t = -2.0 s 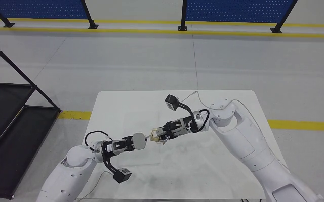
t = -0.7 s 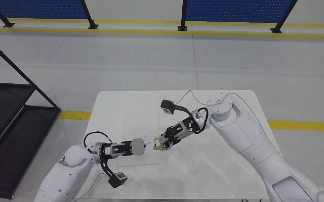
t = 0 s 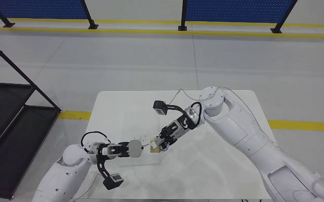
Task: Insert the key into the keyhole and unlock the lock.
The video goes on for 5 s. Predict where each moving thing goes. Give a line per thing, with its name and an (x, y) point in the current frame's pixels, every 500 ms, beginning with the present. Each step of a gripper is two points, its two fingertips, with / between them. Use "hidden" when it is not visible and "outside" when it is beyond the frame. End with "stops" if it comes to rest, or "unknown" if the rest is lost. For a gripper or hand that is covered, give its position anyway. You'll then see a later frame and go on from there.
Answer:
silver key: (144, 146) (145, 148) (145, 149) (146, 150) (147, 149) (148, 148) (149, 148) stops
robot's left gripper: (143, 148)/(144, 148) (144, 149)/(144, 149) (145, 153)/(145, 153) (146, 152)/(146, 152) (146, 151)/(146, 151) (147, 150)/(147, 150) (149, 150)/(149, 150) (150, 147)/(150, 147) (150, 147)/(151, 147) (146, 146)/(153, 148) (119, 132)/(143, 141)

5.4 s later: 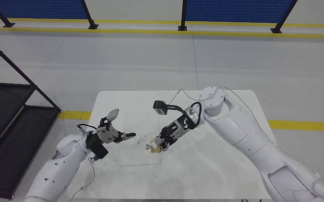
brass padlock: (158, 146) (156, 136) (154, 130) (154, 127) (154, 125) (154, 125) (154, 125) (154, 125) (154, 124) stops
silver key: (150, 146) (148, 136) (146, 128) (146, 124) (146, 122) stops
robot's left gripper: (116, 110)/(136, 136) (116, 110)/(136, 136) (116, 110)/(136, 136) (111, 100)/(131, 130) (124, 106)/(132, 126) (130, 107)/(135, 125) (136, 120)/(132, 115) (138, 123)/(129, 112) (139, 126)/(127, 108) (142, 127)/(129, 113) (142, 124)/(136, 117)
robot's right gripper: (153, 148)/(153, 148) (150, 142)/(151, 142) (148, 125)/(148, 126) (149, 124)/(149, 124) (149, 124)/(149, 124) (149, 124)/(149, 124) (149, 124)/(149, 124) (149, 124)/(149, 124) (148, 124)/(148, 125) (149, 123)/(149, 123) (148, 121)/(148, 122)

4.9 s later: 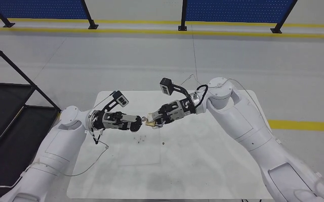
robot's left gripper: (142, 124)/(136, 117) (143, 124)/(138, 117) (144, 123)/(142, 120) (144, 122)/(143, 121) (145, 121)/(145, 121) stops

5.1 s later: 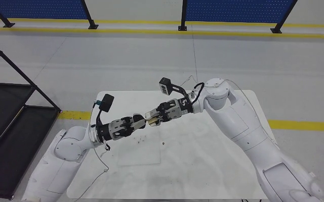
brass padlock: (153, 119) (153, 119) (153, 119) (153, 119) (153, 119) (153, 119) (154, 119) (156, 116) (160, 115) (169, 120) (175, 126)
silver key: (145, 121) (145, 121) (145, 122) (145, 122) (146, 123) (146, 124) (147, 123) (150, 120) (153, 118) (163, 122) (171, 129)
robot's left gripper: (146, 120)/(146, 120) (145, 121)/(145, 121) (145, 122)/(145, 122) (145, 122)/(145, 123) (146, 125)/(146, 125) (142, 124)/(144, 128) (130, 111)/(144, 138) (114, 108)/(129, 131) (111, 108)/(127, 130) stops
robot's right gripper: (146, 119)/(146, 119) (146, 119)/(147, 119) (146, 119)/(146, 119) (146, 119)/(146, 119) (146, 119)/(146, 120) (146, 119)/(146, 120) (147, 120)/(147, 120) (151, 114)/(151, 114) (151, 113)/(152, 114) (163, 119)/(163, 120) (171, 126)/(171, 127)

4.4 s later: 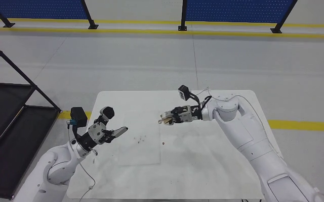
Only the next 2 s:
brass padlock: (168, 119) (174, 125) (177, 128) stops
silver key: (161, 121) (169, 128) (175, 131) stops
robot's right gripper: (162, 117)/(162, 118) (169, 125)/(169, 126) (175, 129)/(175, 129) (175, 125)/(183, 130) (175, 100)/(193, 110)

